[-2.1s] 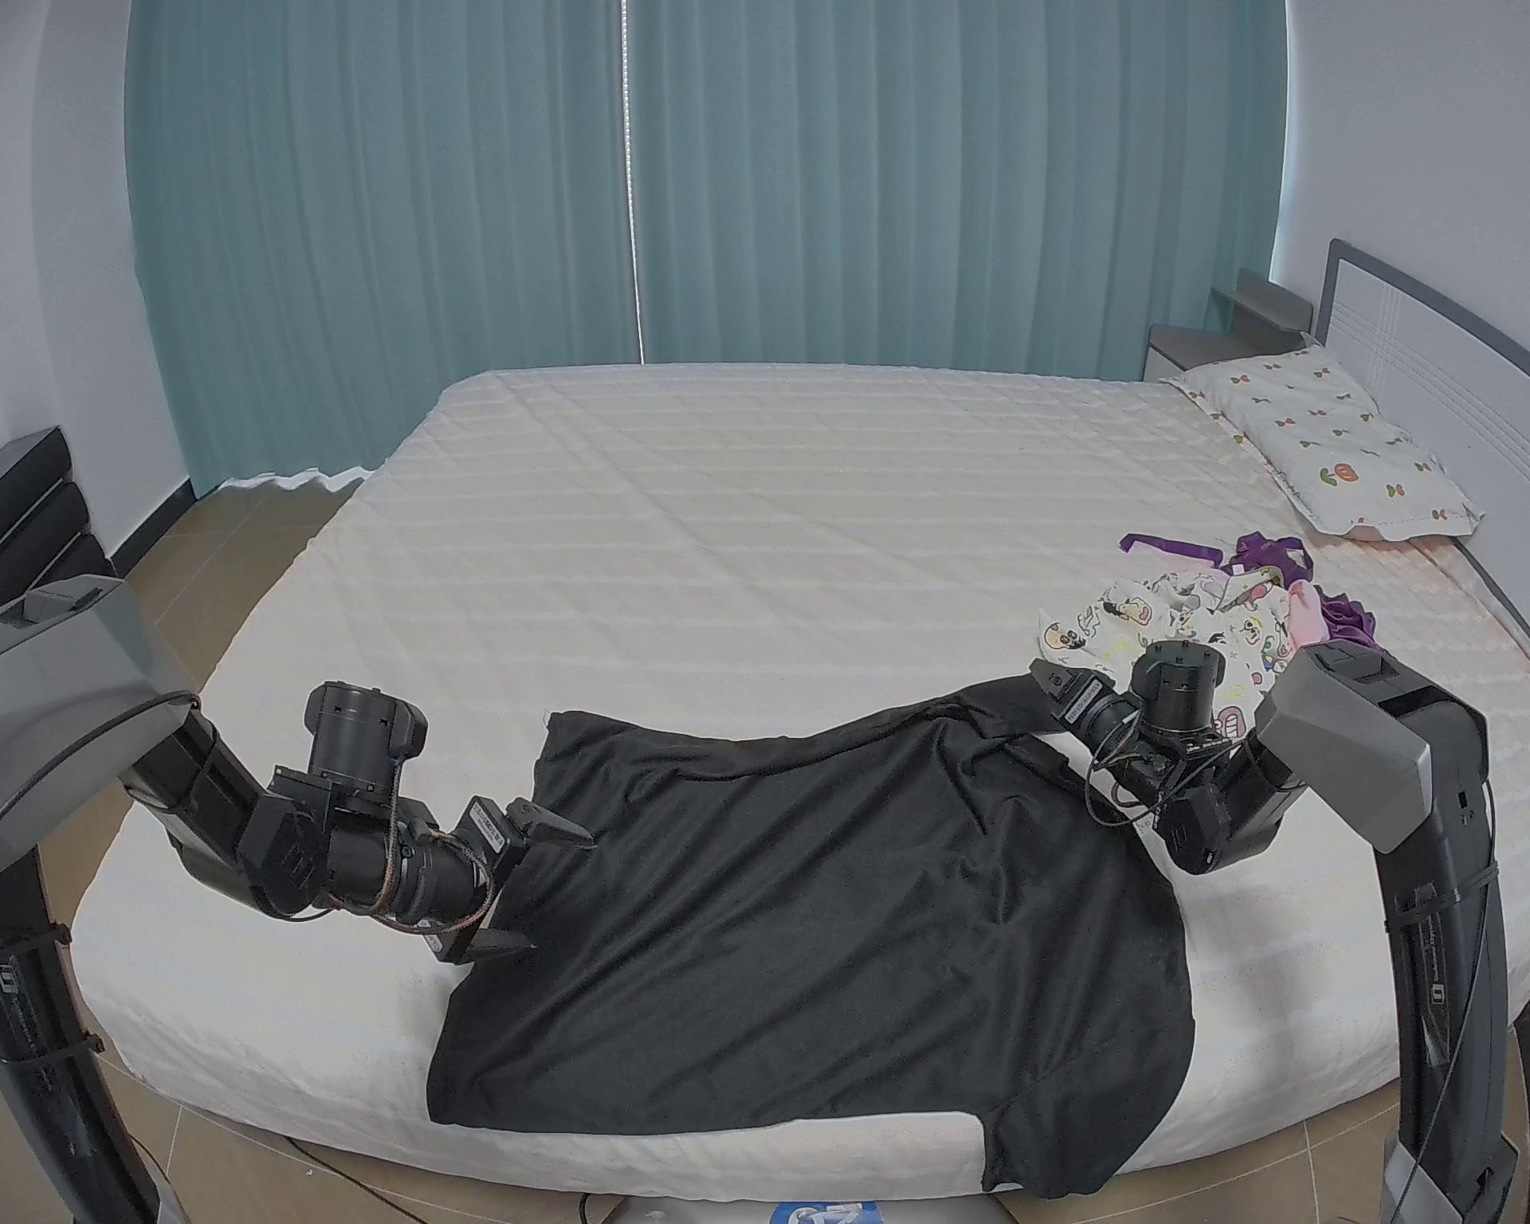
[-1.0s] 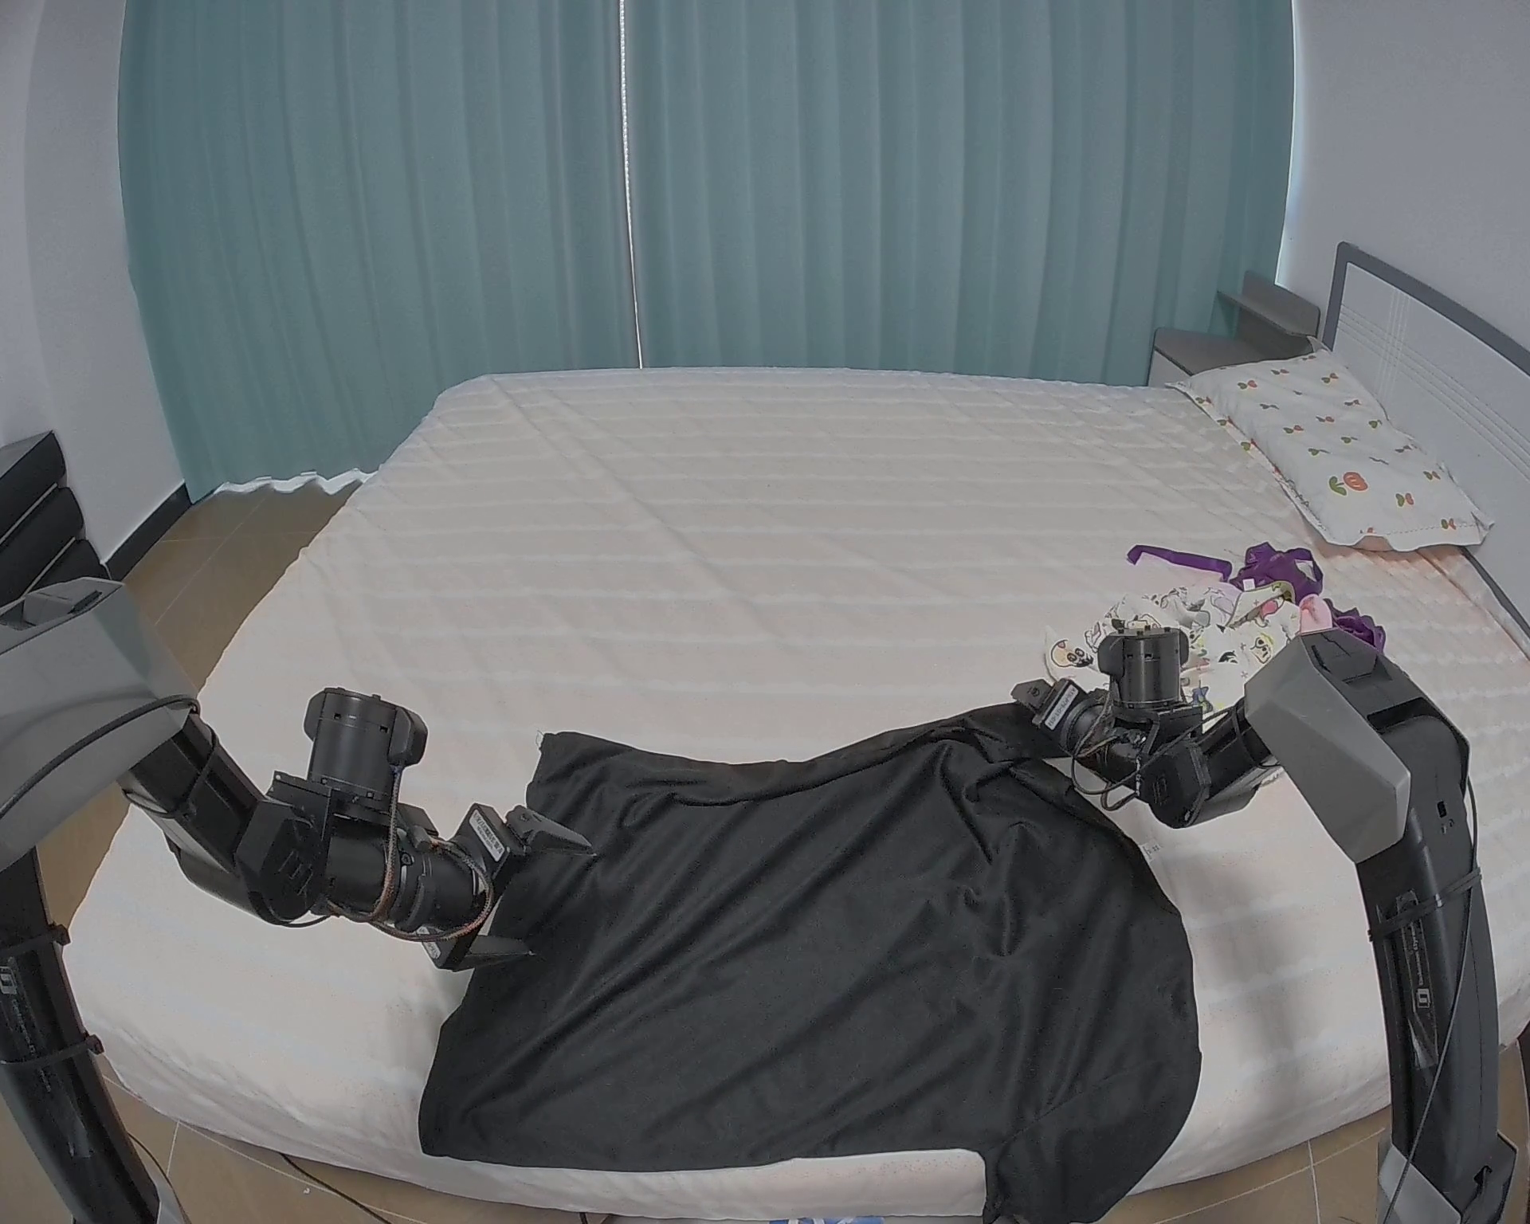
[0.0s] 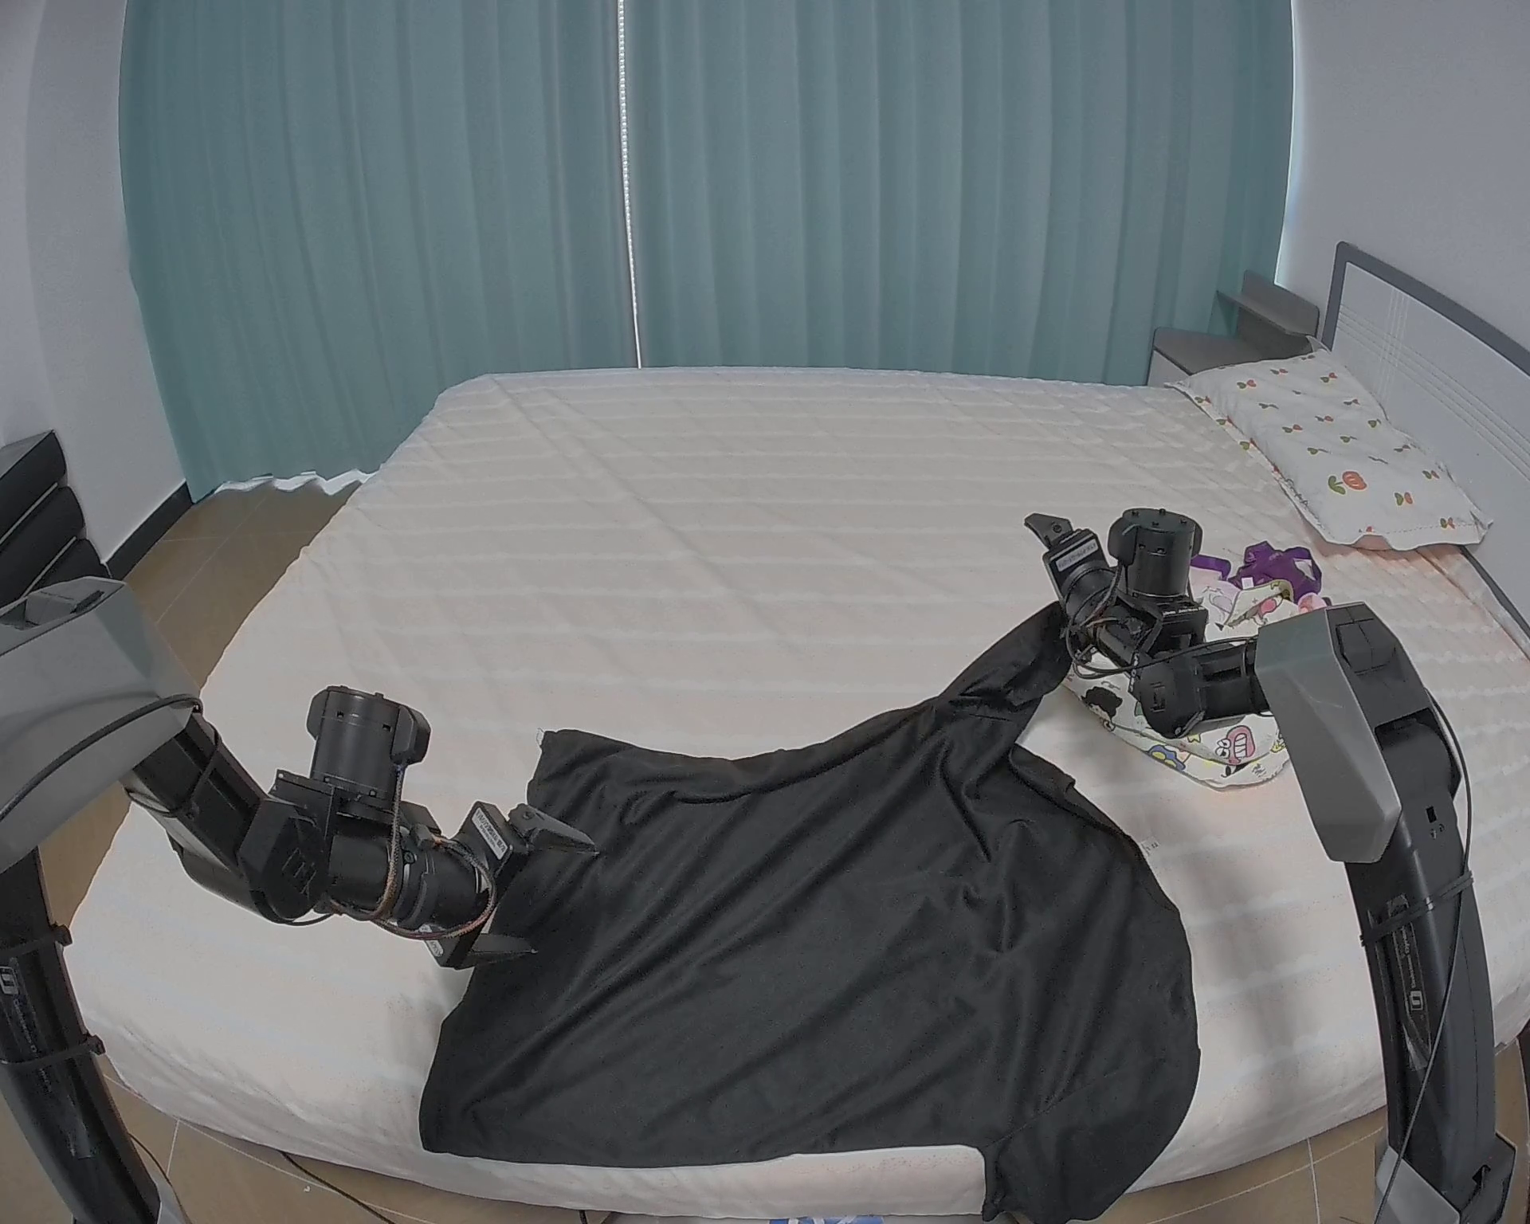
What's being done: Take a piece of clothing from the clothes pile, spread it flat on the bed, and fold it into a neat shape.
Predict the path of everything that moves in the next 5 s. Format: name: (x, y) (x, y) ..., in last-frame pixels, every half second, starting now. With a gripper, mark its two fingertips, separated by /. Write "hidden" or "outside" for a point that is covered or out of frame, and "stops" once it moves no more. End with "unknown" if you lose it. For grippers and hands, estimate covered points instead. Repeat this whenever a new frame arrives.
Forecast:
robot's left gripper: (530, 942)/(592, 848) (529, 942)/(592, 847) (530, 943)/(592, 849) (529, 943)/(592, 849) (530, 943)/(592, 848) (529, 943)/(592, 848) (527, 940)/(590, 845) (512, 838)/(569, 739) (511, 749)/(577, 671) (531, 766)/(600, 702) (553, 747)/(558, 743)
robot's right gripper: (1043, 519)/(1074, 598) (1018, 598)/(1070, 662) (938, 628)/(998, 693) (948, 649)/(1003, 720) (977, 649)/(980, 653) (936, 611)/(939, 614) (890, 582)/(951, 627) (954, 636)/(1024, 685) (1006, 668)/(1074, 719) (1009, 686)/(1077, 737) (1003, 689)/(1071, 739)

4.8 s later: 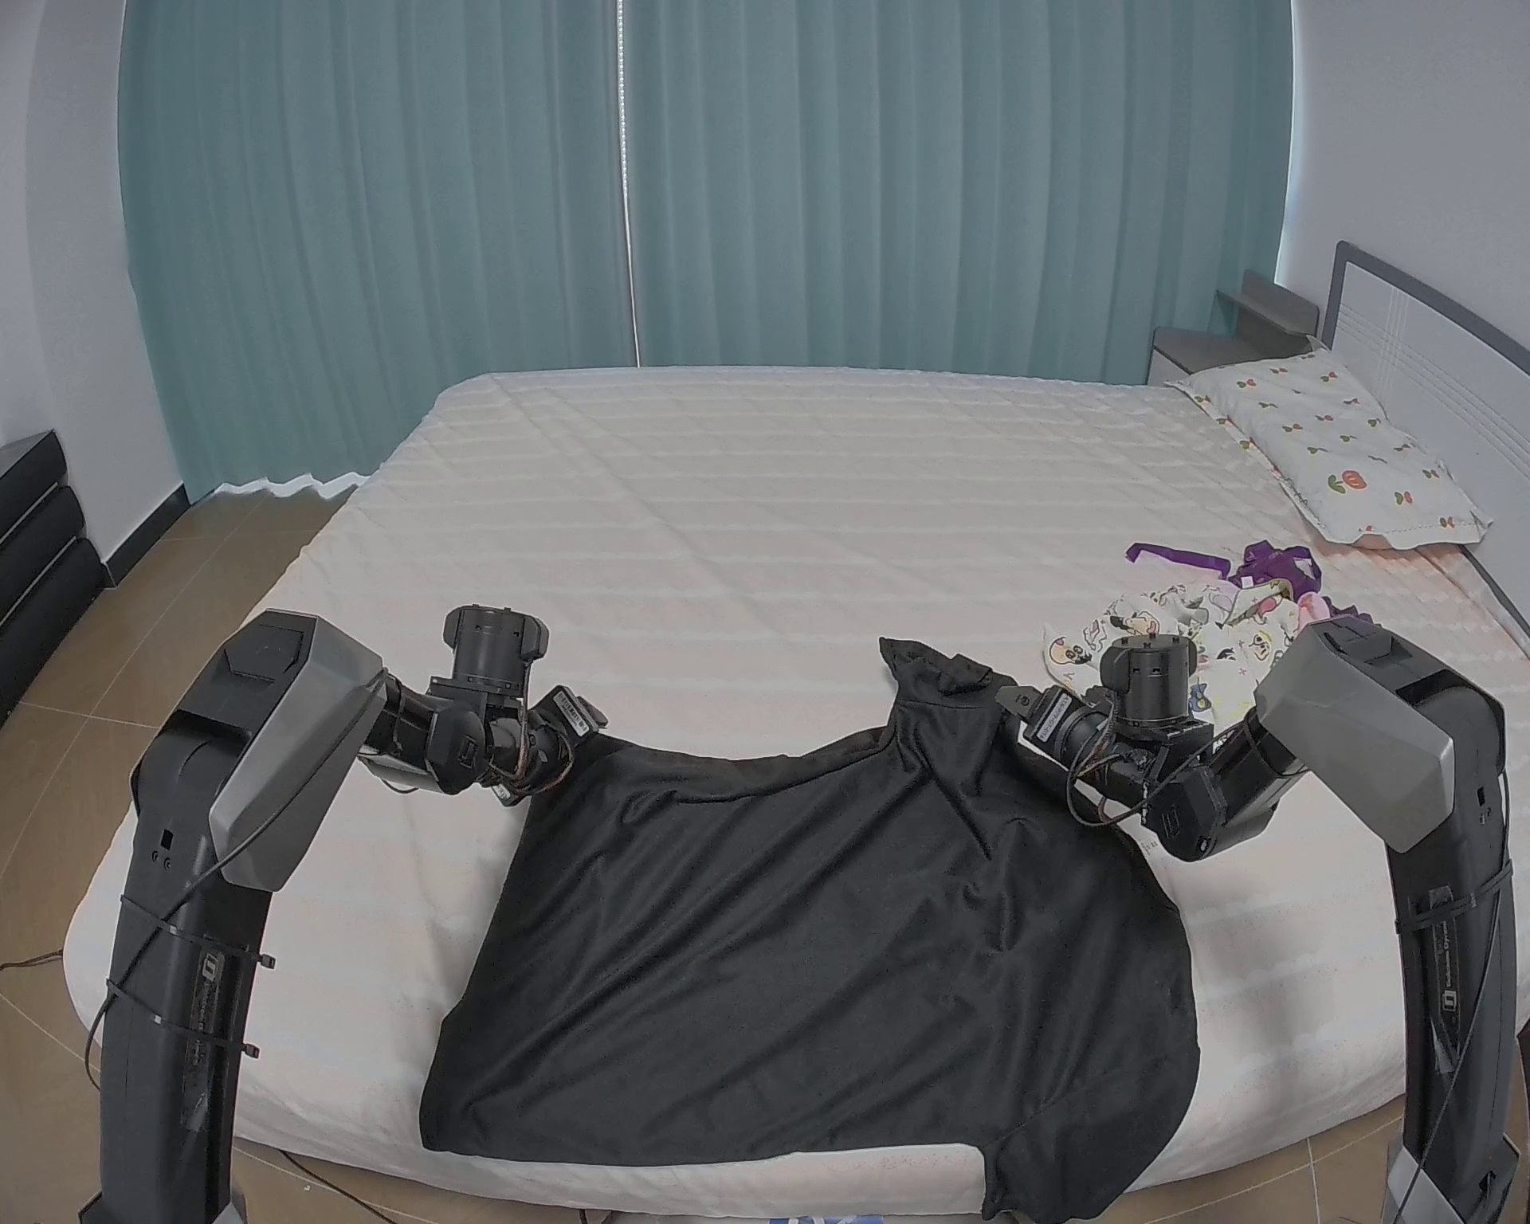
black T-shirt: (834, 949) (822, 940) (814, 937) (806, 935) (806, 935) (806, 935) (810, 920) stops
robot's left gripper: (552, 767)/(594, 731) (507, 733)/(511, 730) (469, 715)/(473, 711) (446, 731)/(450, 727) (441, 733)/(445, 729) (441, 728)/(444, 724) (439, 727)/(443, 723) (444, 700)/(447, 696) (453, 703)/(468, 686) (434, 740)/(499, 673) (433, 808)/(500, 727)
robot's right gripper: (1007, 688)/(1075, 739) (1010, 697)/(1078, 743) (1019, 713)/(1083, 756) (1023, 735)/(1050, 751) (1042, 714)/(1047, 717) (966, 675)/(1037, 712) (1006, 679)/(1010, 681) (1052, 625)/(1056, 627) (1055, 629)/(1070, 641) (1051, 632)/(1113, 680) (1074, 701)/(1139, 757)

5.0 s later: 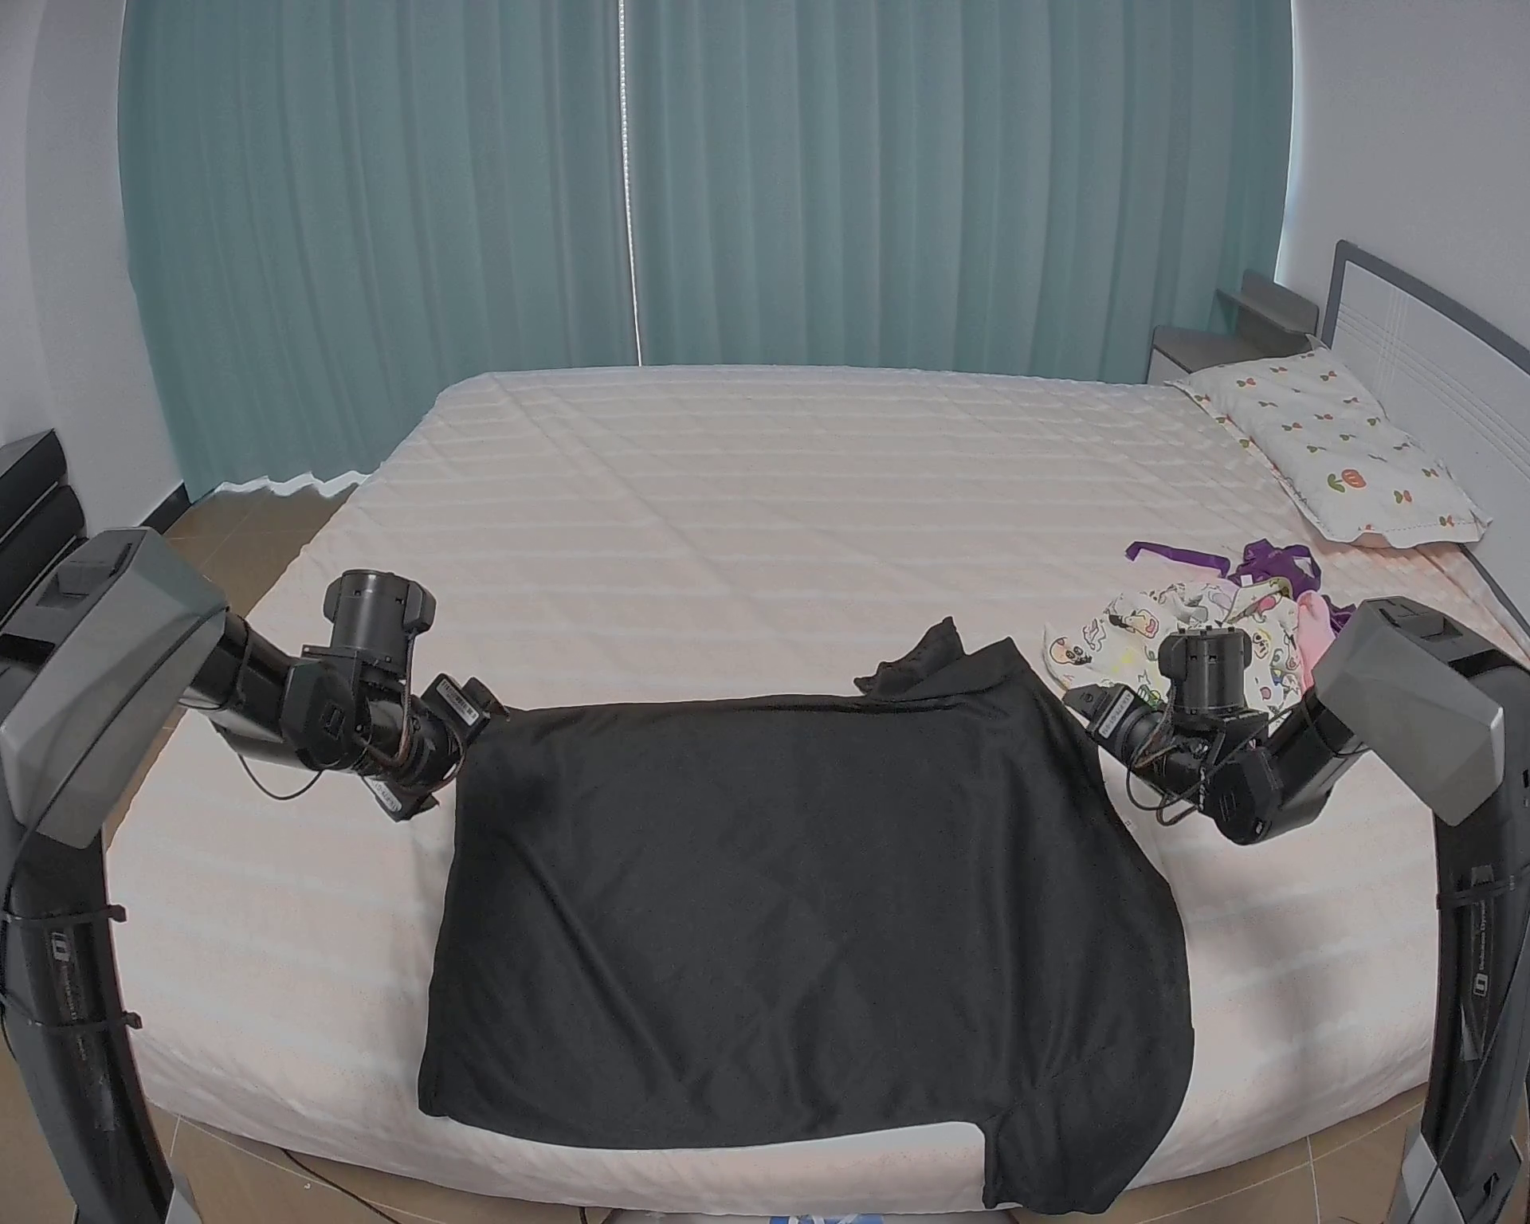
black T-shirt: (815, 913) (813, 846) (812, 821) (811, 808) (809, 803) (807, 803) (806, 803) (806, 803) (804, 800) (800, 790) (799, 785)
robot's left gripper: (433, 808)/(500, 727) (439, 936)/(504, 847) (455, 968)/(519, 889) (458, 980)/(525, 906) (481, 958)/(511, 927) (468, 976)/(472, 972) (478, 951)/(481, 946) stops
robot's right gripper: (1074, 701)/(1139, 757) (1087, 774)/(1144, 845) (1088, 806)/(1141, 875) (1085, 819)/(1138, 887) (1085, 820)/(1138, 889) (1088, 831)/(1144, 895) (1101, 857)/(1166, 906) (1091, 866)/(1159, 907) (1117, 868)/(1128, 874) (1108, 807)/(1112, 810) (1092, 784)/(1157, 819)

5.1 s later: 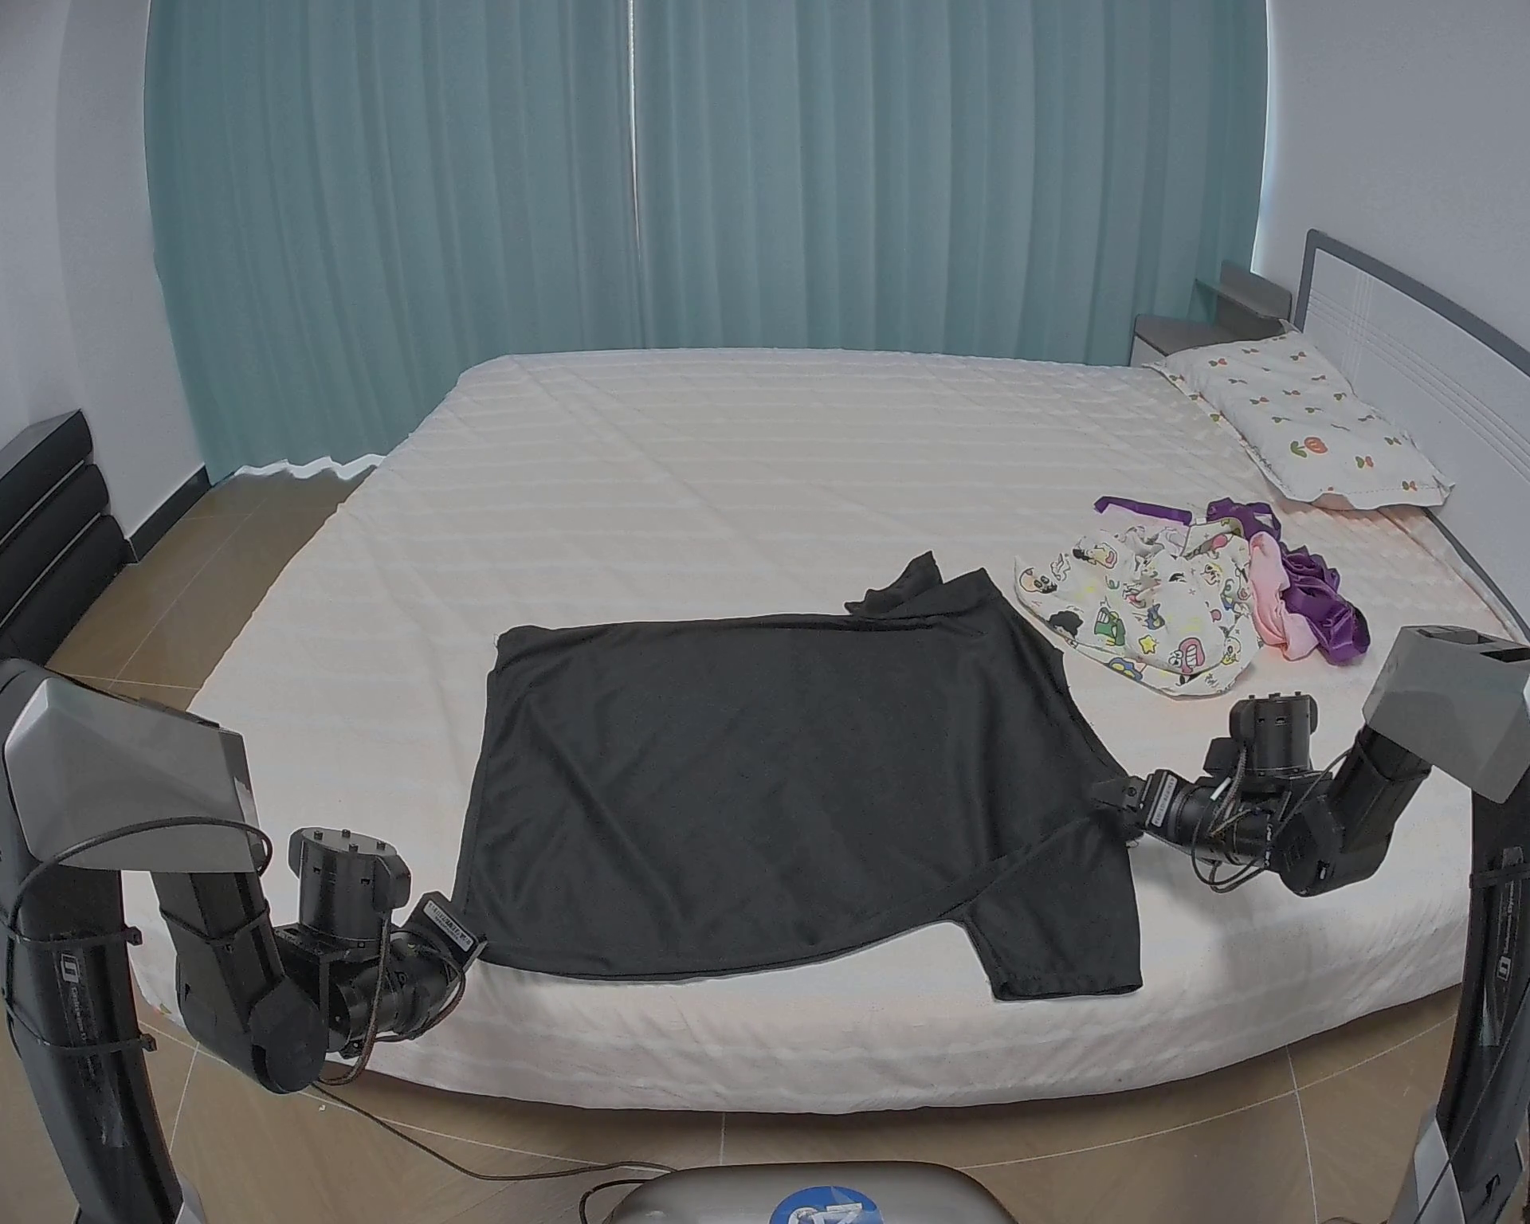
black T-shirt: (799, 784) (799, 784) (799, 784) (799, 784) (799, 784) (808, 793) (815, 804) (814, 815) (808, 832) (799, 846) (796, 825)
robot's left gripper: (477, 946)/(481, 942) (477, 947)/(481, 942) (478, 946)/(481, 942) (478, 946)/(481, 942) (478, 947)/(481, 942) (477, 946)/(480, 941) (466, 950)/(470, 945) (449, 964)/(453, 960) (414, 989)/(419, 987) (410, 1028)/(416, 1027) (417, 933)/(423, 931)
robot's right gripper: (1104, 791)/(1170, 828) (1105, 910)/(1175, 942) (1082, 955)/(1156, 984) (1070, 935)/(1141, 966) (1113, 974)/(1117, 976) (1148, 1018)/(1152, 1019) (1163, 1050)/(1168, 1052) (1163, 1071)/(1168, 1072) (1163, 1093)/(1169, 1094) (1167, 1076)/(1172, 1077) (1164, 921)/(1169, 924)

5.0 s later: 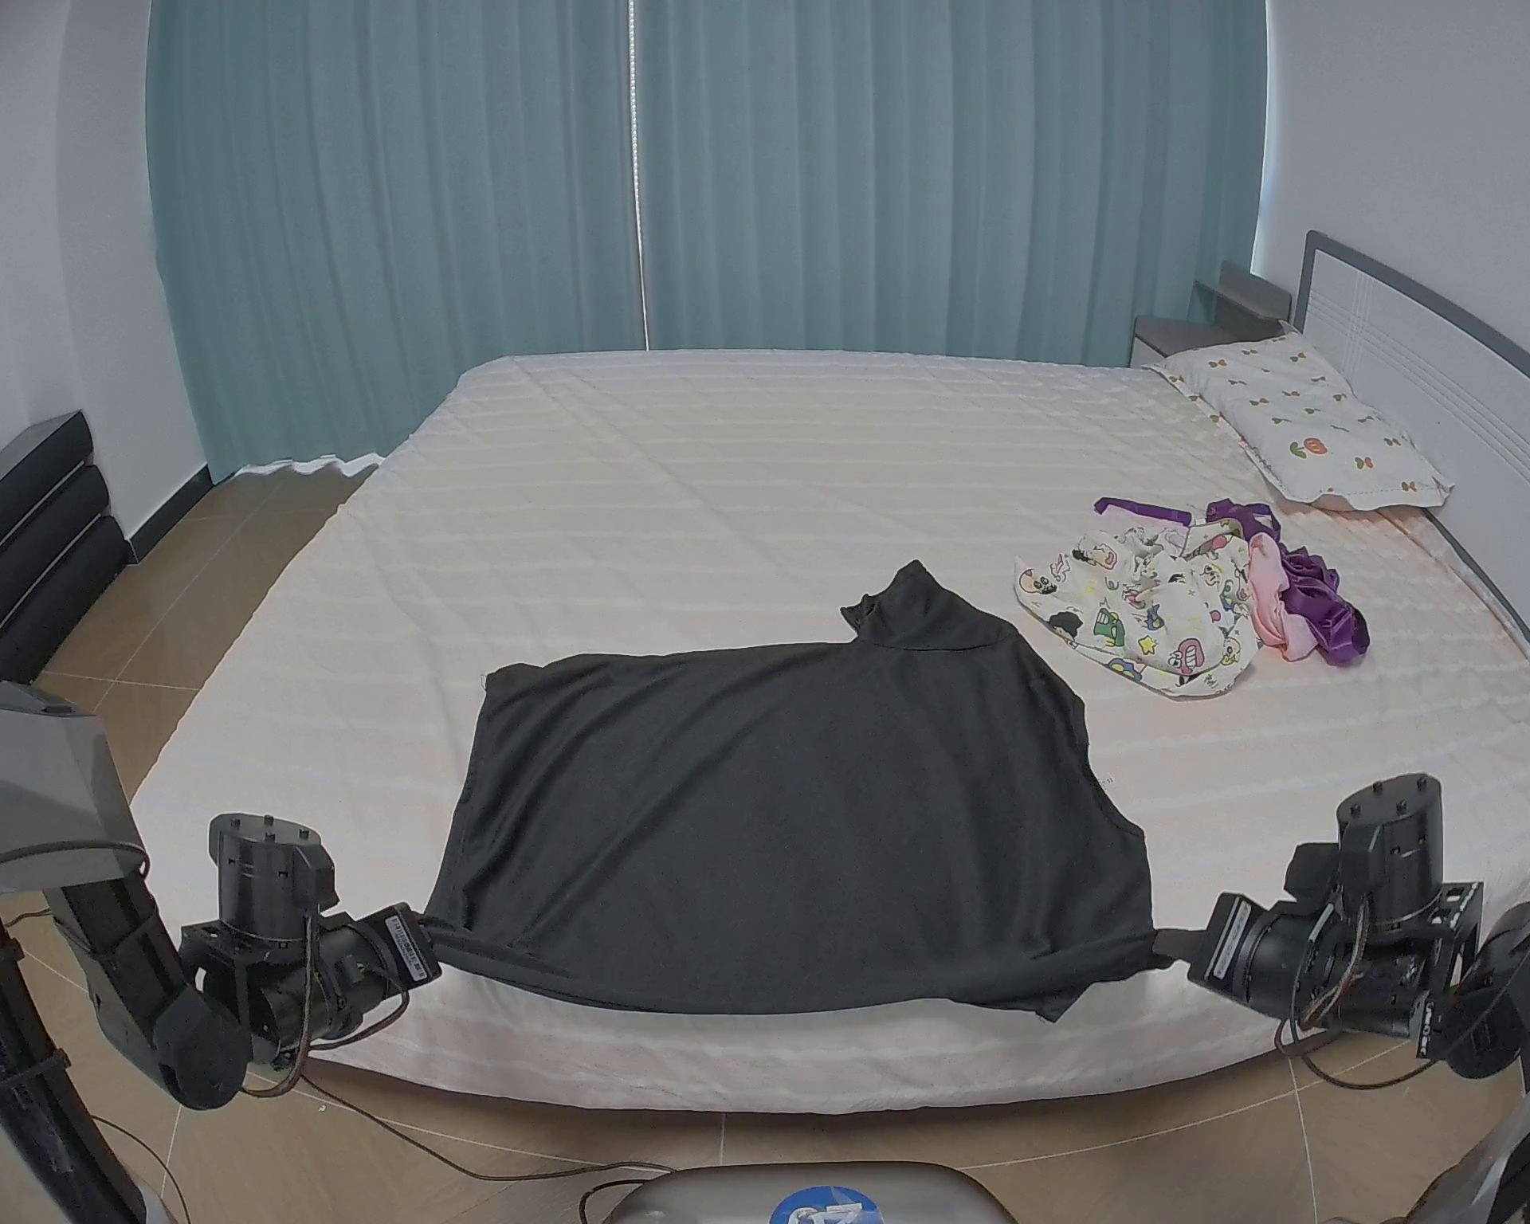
black T-shirt: (796, 825) (798, 798) (796, 784) (796, 780) (792, 774) (789, 772) (789, 772) (789, 772) (789, 772) (791, 779) (795, 832)
robot's left gripper: (417, 933)/(423, 931) (421, 872)/(425, 868) (419, 810)/(424, 805) (442, 777)/(446, 772) (459, 764)/(463, 759) (478, 759)/(482, 755) (471, 803)/(516, 735) (434, 844)/(490, 761) (437, 891)/(494, 798) (437, 872)/(488, 776) (434, 877)/(486, 783)
robot's right gripper: (1164, 921)/(1169, 924) (1178, 805)/(1182, 808) (1180, 750)/(1184, 754) (1159, 720)/(1163, 724) (1121, 674)/(1126, 678) (1088, 688)/(1092, 692) (1083, 710)/(1087, 713) (1087, 764)/(1094, 769) (1072, 801)/(1152, 855) (1101, 729)/(1158, 800) (1108, 771)/(1161, 841)

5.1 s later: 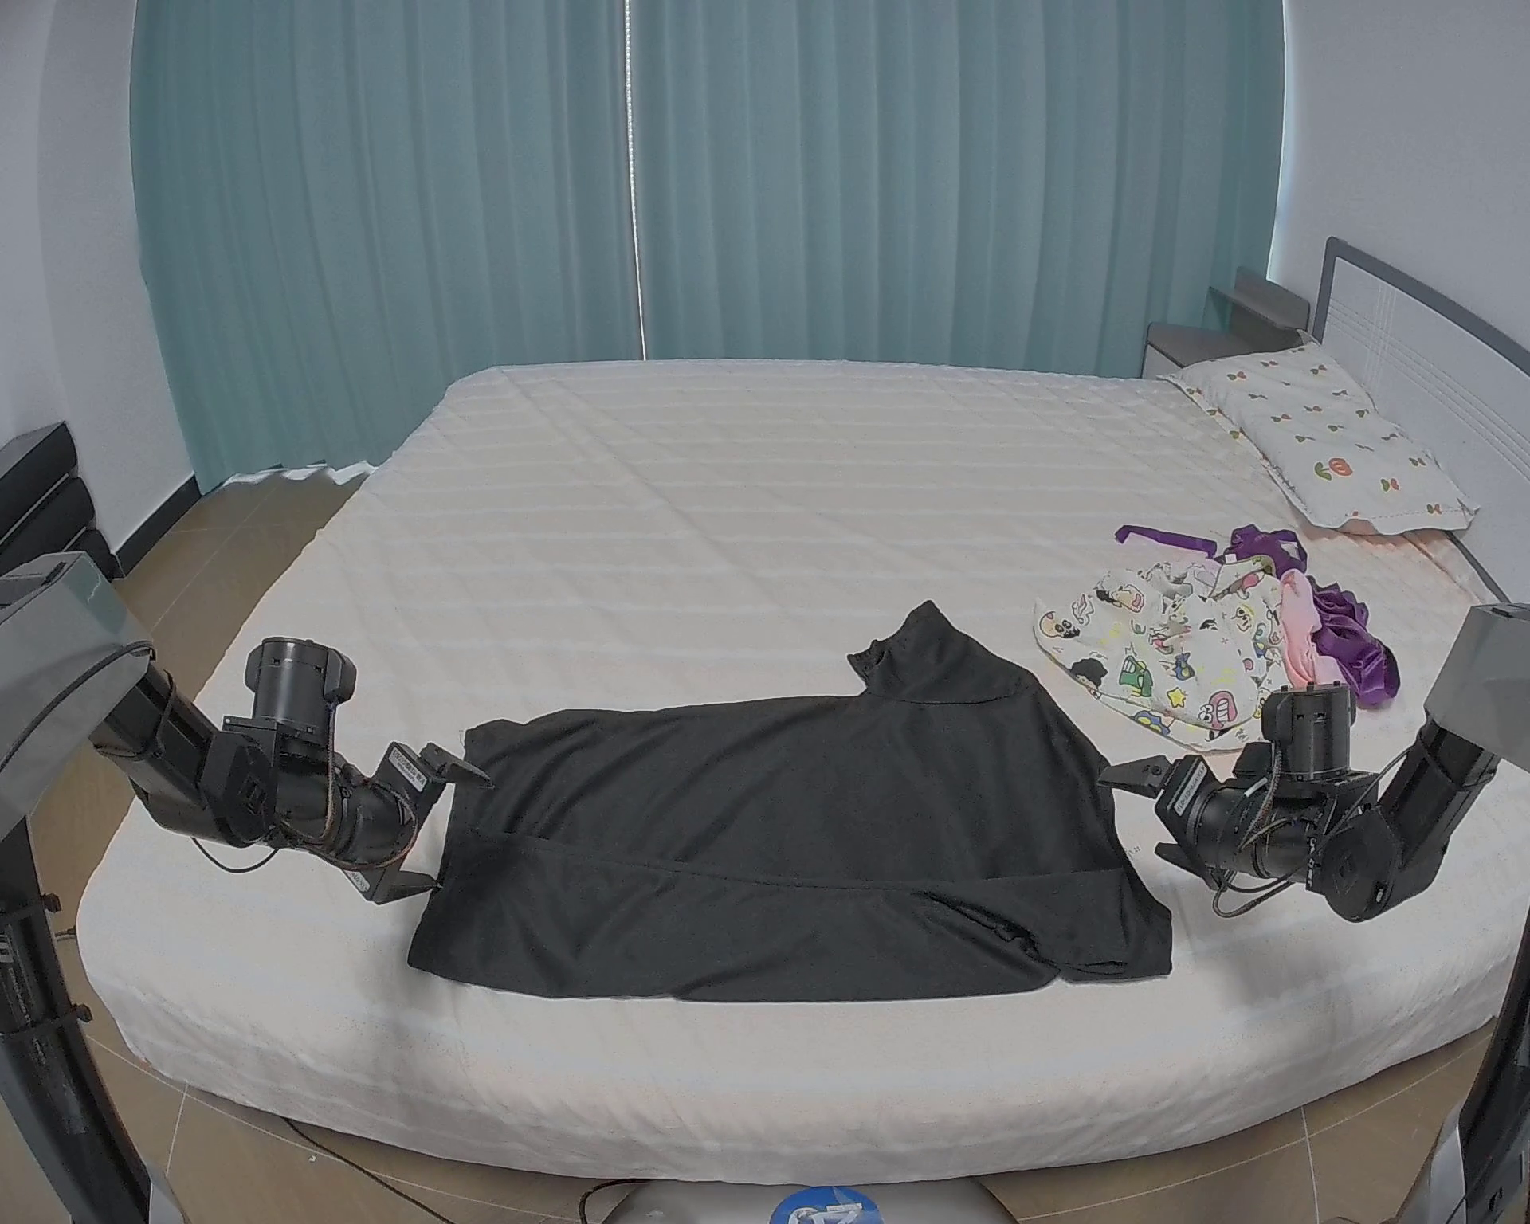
robot's left gripper: (433, 879)/(486, 786) (421, 933)/(493, 865) (432, 939)/(439, 934) (417, 969)/(422, 966) (379, 929)/(456, 863) (431, 864)/(507, 800) (469, 868)/(489, 853) (467, 862)/(472, 858) stops
robot's right gripper: (1108, 775)/(1161, 844) (1104, 795)/(1159, 862) (1103, 799)/(1157, 866) (1102, 800)/(1157, 867) (1102, 800)/(1157, 867) (1101, 802)/(1156, 869) (1101, 793)/(1155, 859) (1075, 795)/(1141, 844) (1063, 830)/(1125, 870) (1063, 836)/(1123, 874) (1066, 853)/(1117, 885)

